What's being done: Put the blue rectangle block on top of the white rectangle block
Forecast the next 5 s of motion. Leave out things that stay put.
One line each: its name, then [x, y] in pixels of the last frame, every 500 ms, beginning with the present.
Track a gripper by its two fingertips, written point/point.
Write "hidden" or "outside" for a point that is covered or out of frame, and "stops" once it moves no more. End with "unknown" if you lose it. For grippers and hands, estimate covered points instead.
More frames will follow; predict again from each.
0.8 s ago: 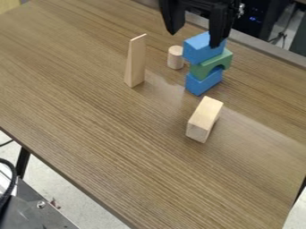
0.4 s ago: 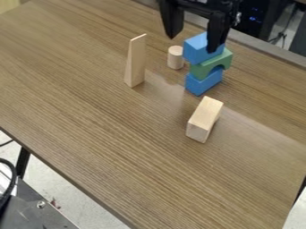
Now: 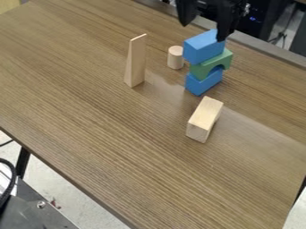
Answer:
blue rectangular block: [204, 47] [204, 47] [204, 47] [204, 47] [204, 46] [214, 30] [215, 38] [213, 82] [209, 98] [205, 104] [206, 105]
black robot gripper: [185, 25]/[220, 41] [186, 22]/[214, 39] [186, 28]/[210, 45] [191, 45]/[211, 59] [194, 50]/[209, 63] [206, 37]/[224, 48] [203, 47]/[230, 57] [200, 87]/[228, 98] [195, 102]/[224, 113] [191, 108]/[219, 119] [191, 108]/[222, 120]

